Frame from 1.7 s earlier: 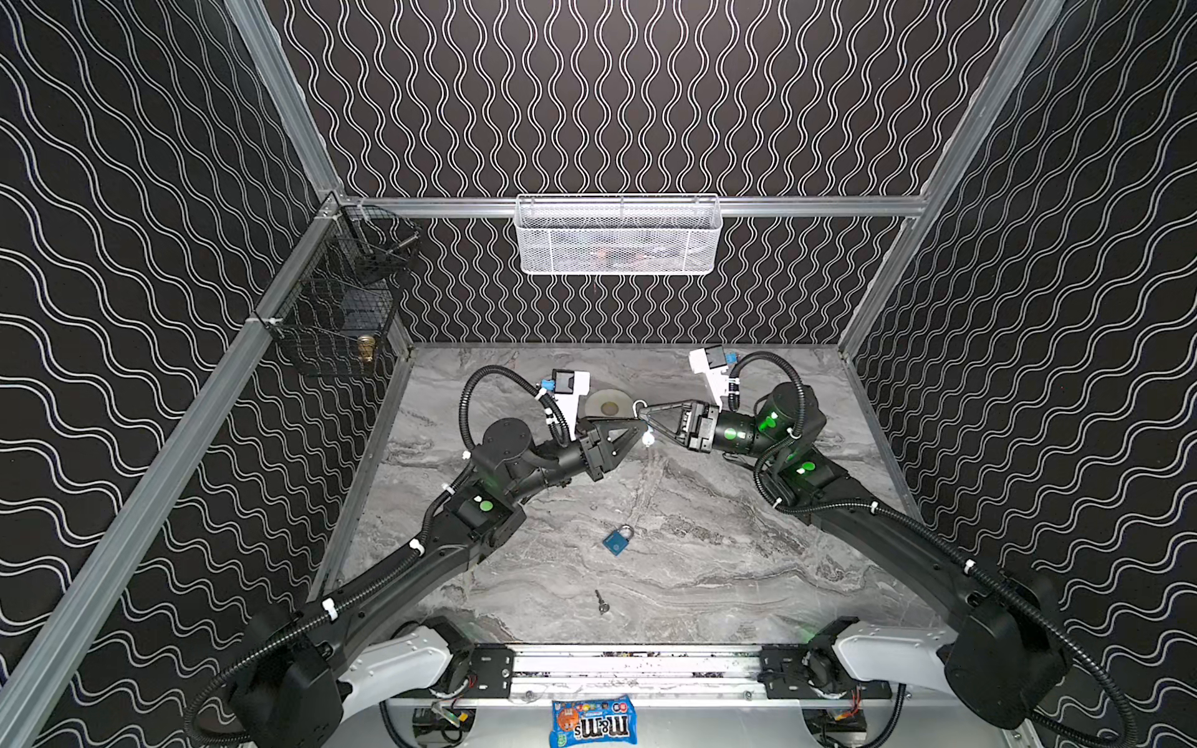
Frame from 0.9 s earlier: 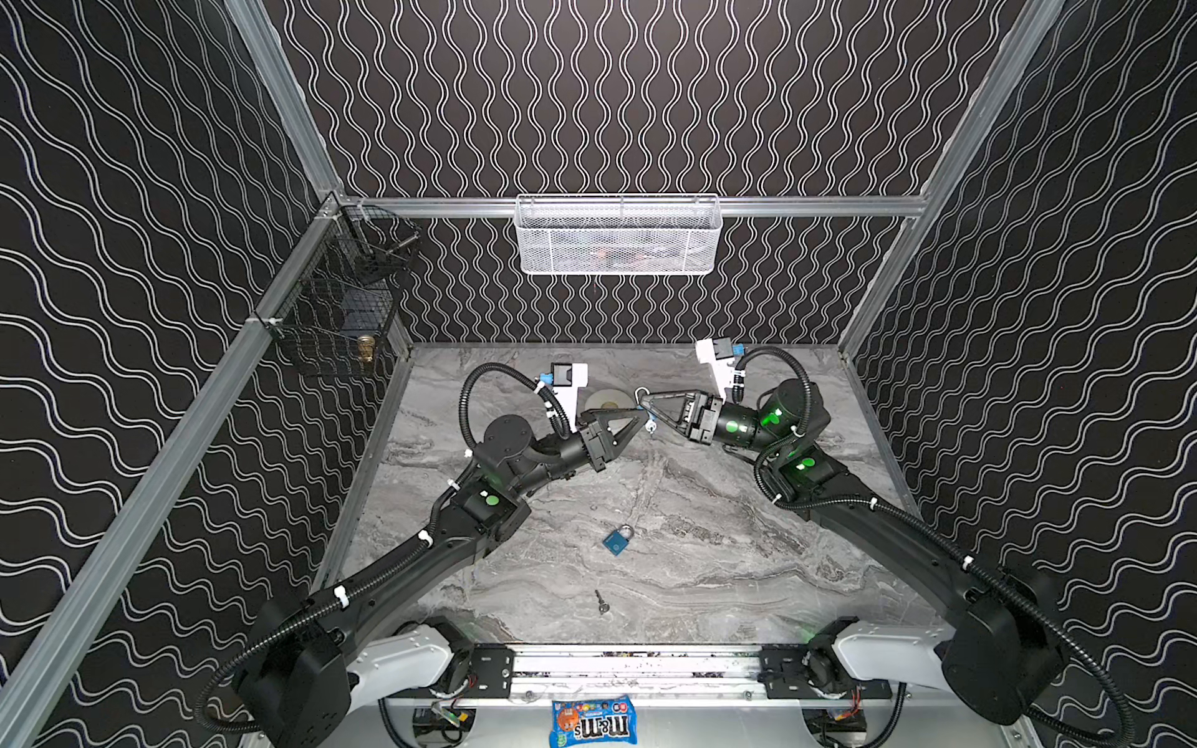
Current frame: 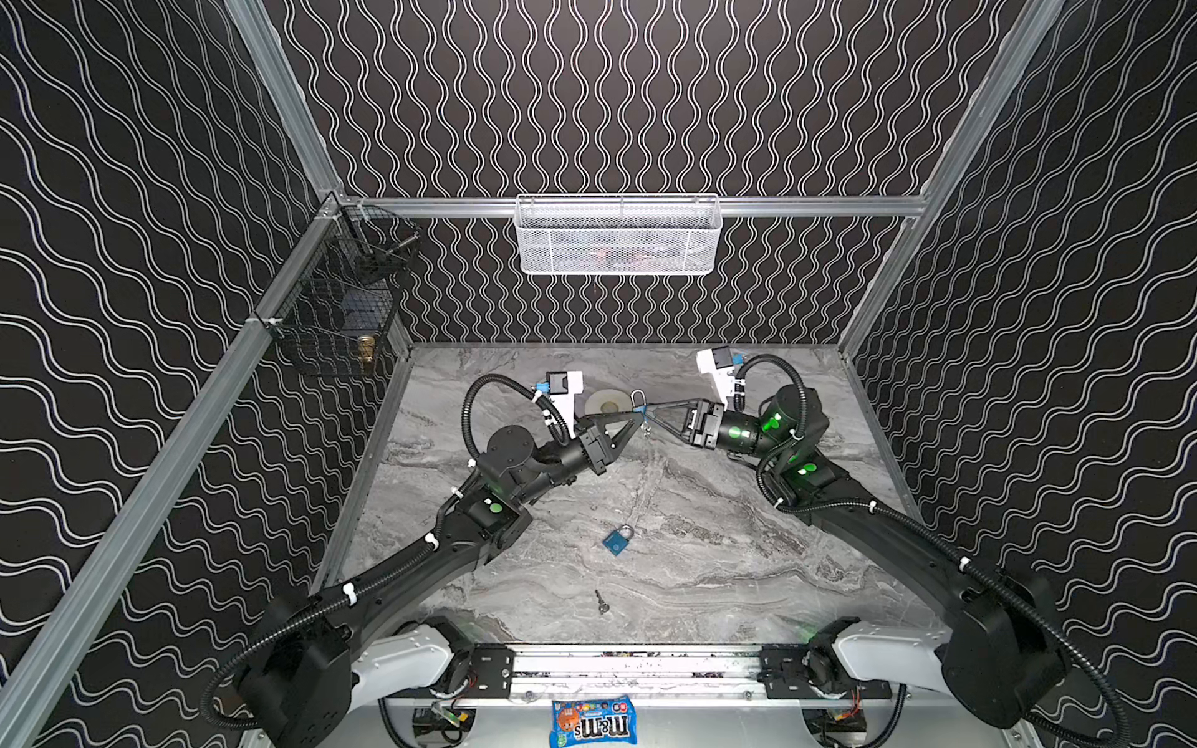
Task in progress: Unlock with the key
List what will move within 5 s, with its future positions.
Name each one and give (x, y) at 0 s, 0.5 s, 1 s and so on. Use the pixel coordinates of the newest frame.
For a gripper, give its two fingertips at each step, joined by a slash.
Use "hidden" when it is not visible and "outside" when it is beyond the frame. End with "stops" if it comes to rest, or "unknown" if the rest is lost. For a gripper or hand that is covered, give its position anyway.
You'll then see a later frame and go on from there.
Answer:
small blue padlock: (640, 410) (638, 398) (636, 404) (638, 423) (638, 431) (638, 436) (631, 433) (625, 432) (627, 469) hidden hidden
robot's left gripper: (637, 414)/(639, 414) (639, 406)/(640, 407) (636, 411)/(638, 412) (631, 426)/(633, 427) (631, 437)/(633, 439) (633, 439)/(635, 441) (626, 436)/(629, 438) (619, 435)/(621, 437) (622, 471)/(624, 472) (632, 485)/(635, 485) (639, 489)/(641, 489)
robot's right gripper: (647, 410)/(647, 410) (643, 401)/(643, 401) (640, 407)/(641, 406) (641, 409)/(643, 408) (638, 409)/(641, 405) (634, 415)/(638, 412) (629, 407)/(635, 404) (632, 408)/(645, 404) (664, 445)/(686, 443) (673, 454)/(696, 455) (672, 461)/(695, 462)

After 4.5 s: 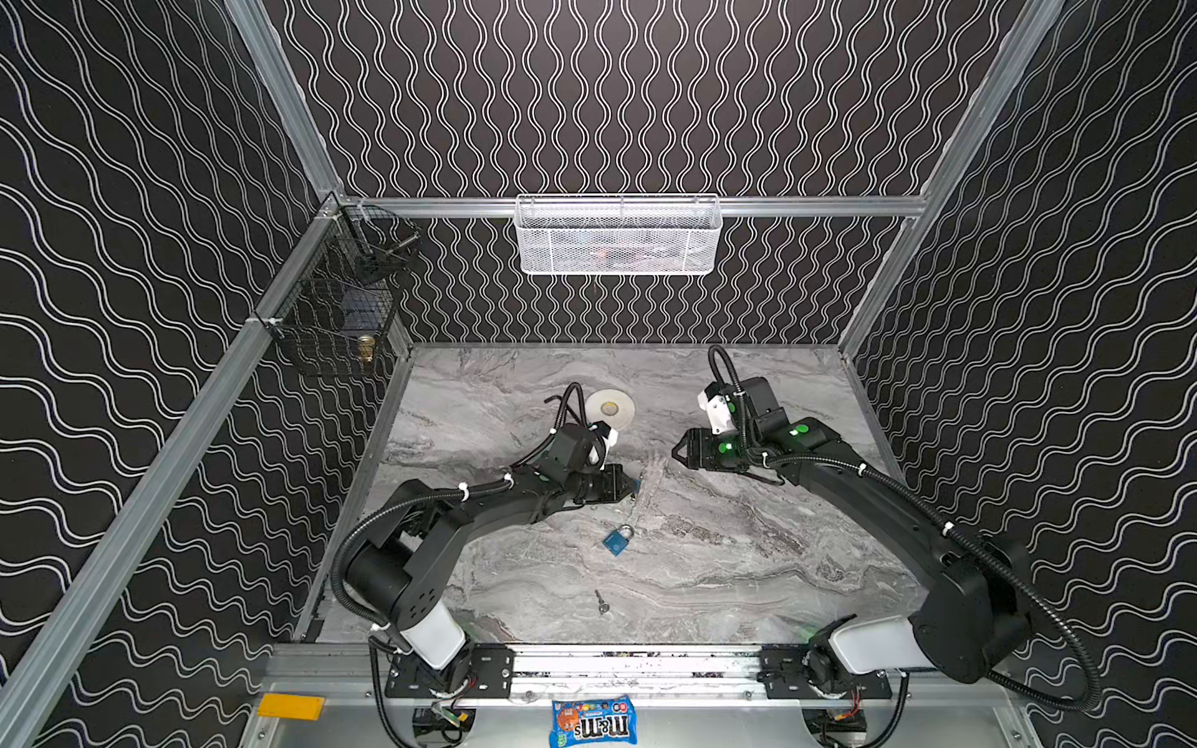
robot's left gripper: (632, 485)/(635, 485) (639, 489)/(641, 489) (625, 489)/(627, 488) (609, 492)/(625, 486) (588, 480)/(606, 476) (533, 522)/(553, 516) (513, 537)/(533, 529) (514, 544)/(534, 536) (518, 544)/(538, 535) (542, 530)/(558, 516) (602, 516)/(618, 484)
robot's right gripper: (673, 454)/(696, 455) (672, 461)/(695, 462) (670, 462)/(694, 463) (670, 462)/(693, 463) (640, 500)/(662, 500) (604, 589)/(627, 584) (596, 604)/(613, 600) (604, 607)/(613, 605) (615, 605)/(616, 605) (627, 562)/(627, 562) (626, 483)/(626, 483)

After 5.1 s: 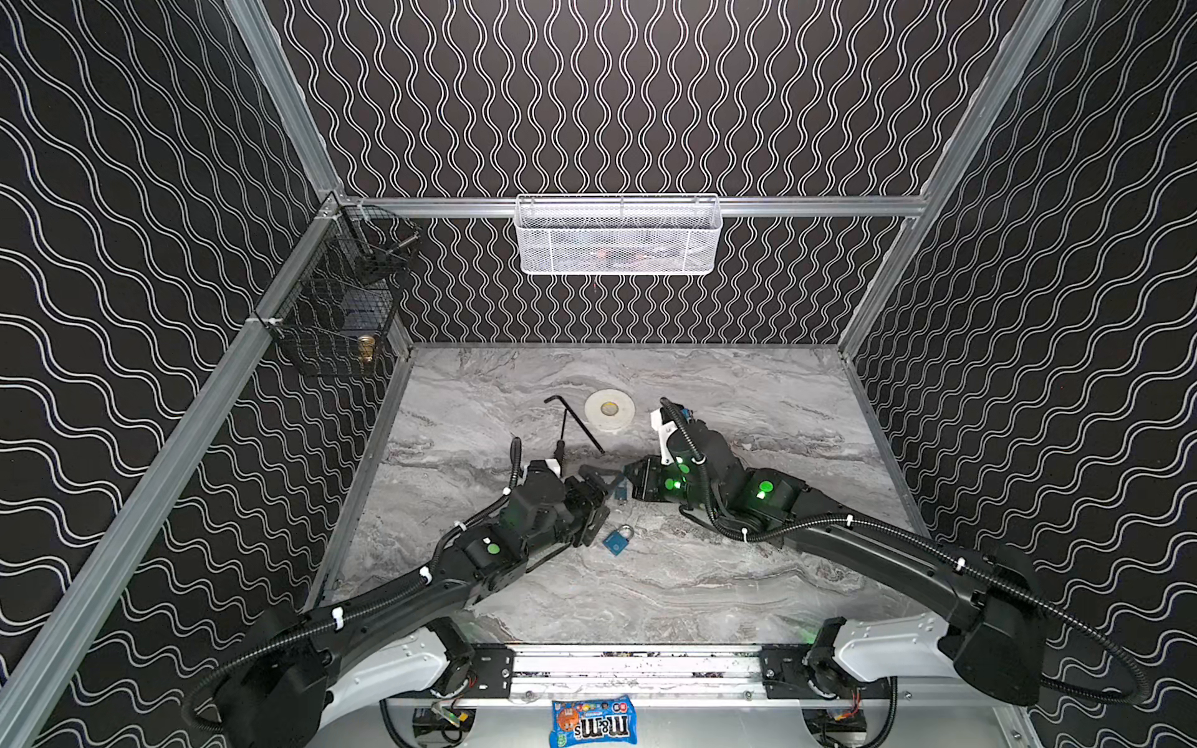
small dark metal key: hidden hidden hidden (598, 477) (597, 477) (595, 456) (613, 454) (615, 456) (612, 456) (639, 494) (673, 540)
robot's left gripper: (609, 507)/(621, 474) (616, 484)/(613, 449) (598, 474)/(593, 455) (596, 471)/(593, 458) (597, 464)/(597, 464) (588, 430)/(588, 430) (612, 419)/(612, 419) (616, 415)/(616, 415) (616, 416)/(616, 416) (595, 427)/(613, 429) (606, 507)/(635, 515)
robot's right gripper: (625, 471)/(625, 471) (611, 463)/(611, 463) (597, 471)/(597, 471) (603, 479)/(604, 479) (607, 478)/(607, 478) (625, 473)/(644, 471) (617, 468)/(625, 467) (616, 461)/(617, 458) (610, 457)/(610, 457) (633, 456)/(633, 456) (675, 541)/(675, 541)

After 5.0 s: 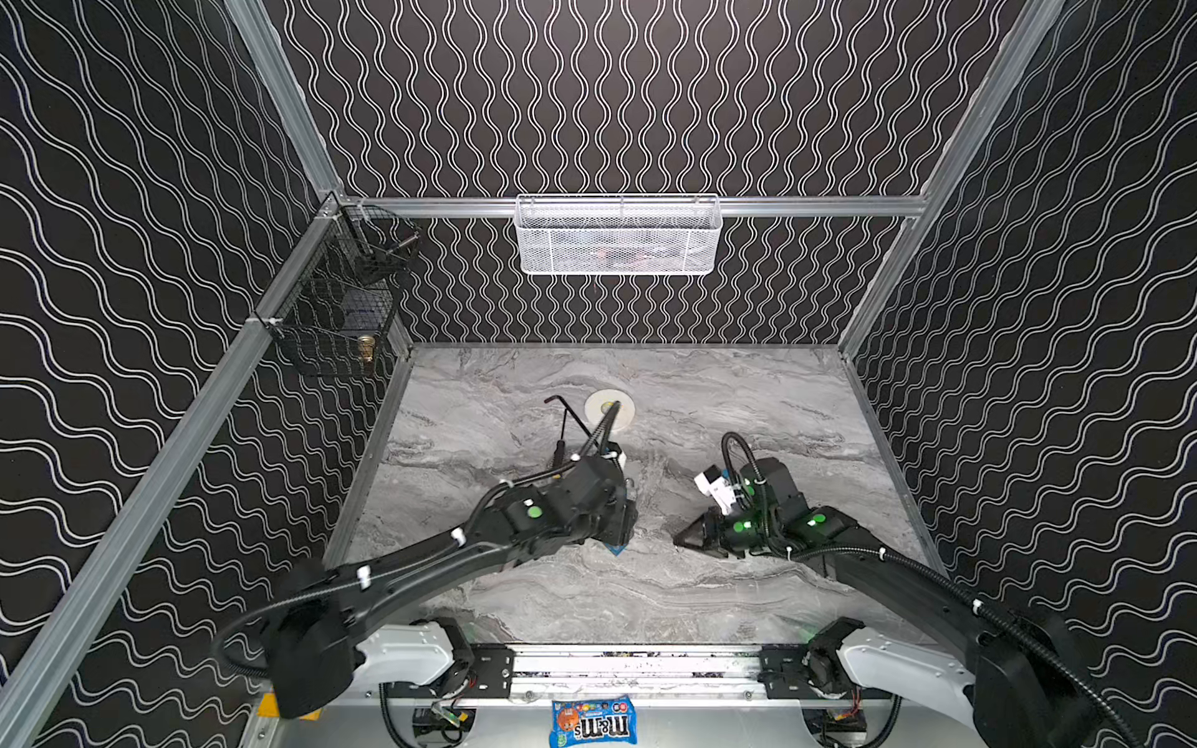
small dark metal key: (673, 540) (685, 552) (685, 552) (685, 552) (685, 552) (683, 552) (683, 552) (668, 541) (649, 527) hidden hidden
robot's left gripper: (606, 507)/(635, 515) (605, 531)/(638, 548) (605, 539)/(634, 552) (603, 543)/(630, 553) (609, 540)/(635, 549) (610, 546)/(633, 553) (614, 547)/(631, 552) (616, 526)/(634, 527) (627, 498)/(645, 491) (624, 493)/(641, 484) (623, 491)/(639, 482)
robot's right gripper: (675, 541)/(675, 541) (688, 553)/(688, 554) (689, 557)/(690, 558) (689, 560)/(689, 560) (689, 559)/(689, 559) (687, 559)/(688, 559) (687, 557)/(687, 557) (686, 556)/(686, 556) (650, 537)/(651, 537) (640, 515)/(641, 515) (637, 510)/(637, 510)

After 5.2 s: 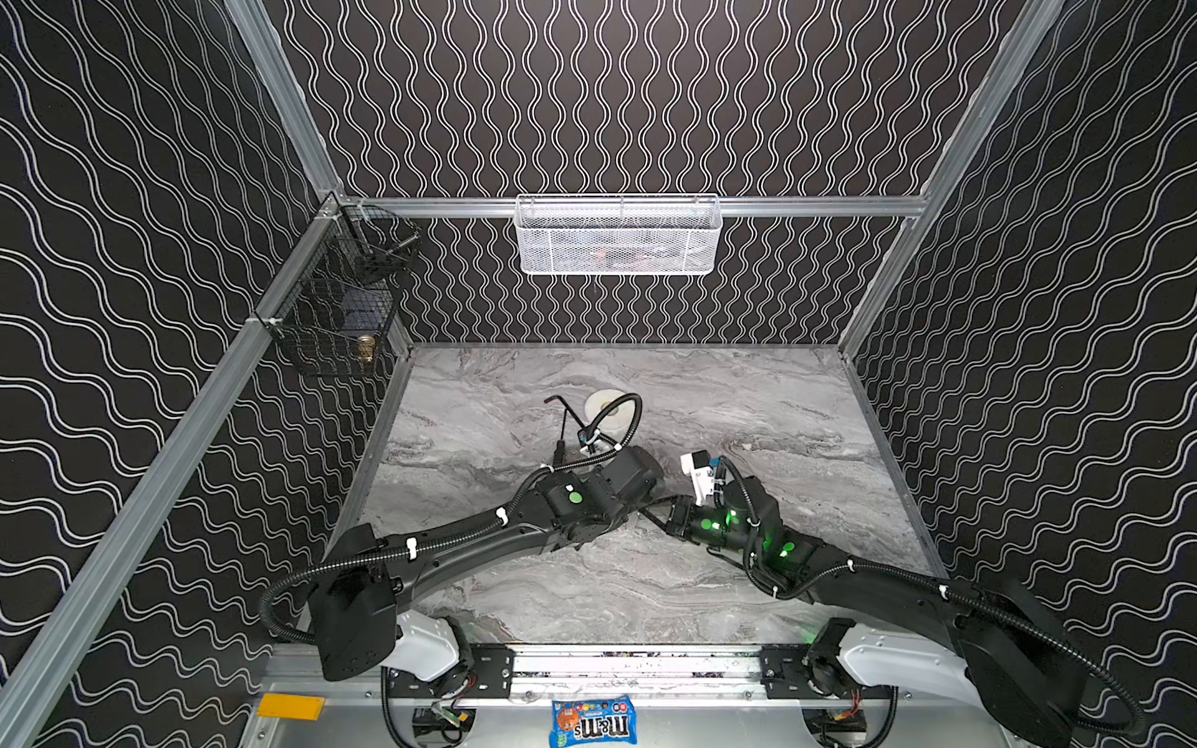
larger blue padlock: hidden hidden hidden hidden hidden hidden hidden (623, 460) (623, 455) (613, 453) (593, 473)
robot's left gripper: (625, 488)/(641, 479) (625, 487)/(641, 478) (622, 489)/(636, 477) (624, 489)/(638, 477) (627, 492)/(638, 478) (632, 483)/(643, 469) (629, 483)/(639, 469) (630, 477)/(638, 462) (631, 464)/(638, 449) (612, 462)/(622, 449) (580, 480)/(598, 484)
robot's right gripper: (641, 505)/(641, 505) (646, 502)/(646, 502) (636, 500)/(636, 500) (646, 492)/(646, 492) (646, 500)/(646, 500) (643, 484)/(643, 484) (639, 485)/(639, 485) (638, 478)/(638, 478) (640, 462)/(640, 463) (644, 464)/(649, 468) (637, 450)/(659, 453)

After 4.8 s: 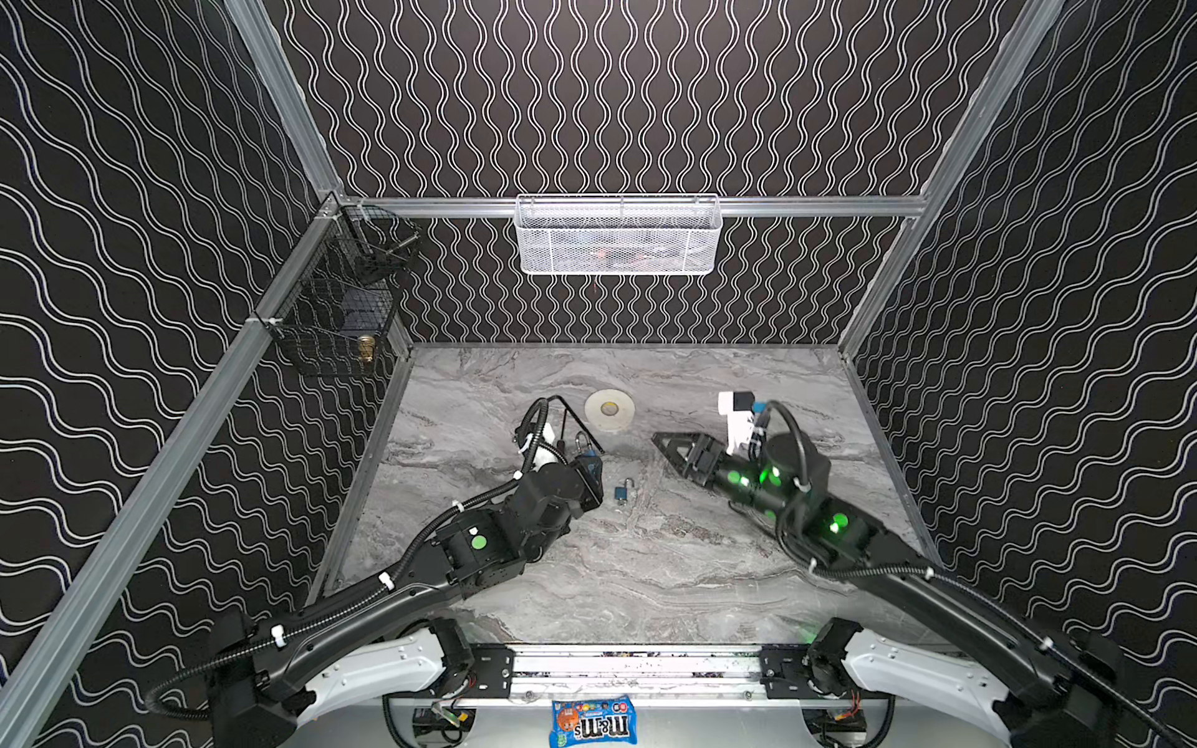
larger blue padlock: (587, 458) (600, 490) (606, 488) (608, 490) (606, 489) (608, 492) (608, 494) hidden hidden hidden hidden
robot's left gripper: (582, 467)/(597, 460) (590, 491)/(606, 501) (596, 486)/(612, 498) (596, 488)/(612, 500) (596, 486)/(611, 499) (597, 487)/(613, 500) (594, 489)/(609, 501) (585, 539)/(600, 548) (582, 559)/(597, 569) (581, 547)/(611, 565) (578, 513)/(622, 532)
robot's right gripper: (653, 437)/(668, 444) (623, 455)/(648, 457) (609, 457)/(637, 455) (615, 457)/(646, 450) (618, 459)/(650, 450) (613, 462)/(645, 452) (635, 477)/(667, 466) (677, 488)/(712, 487) (678, 489)/(711, 490) (679, 492)/(712, 494) (705, 449)/(745, 458)

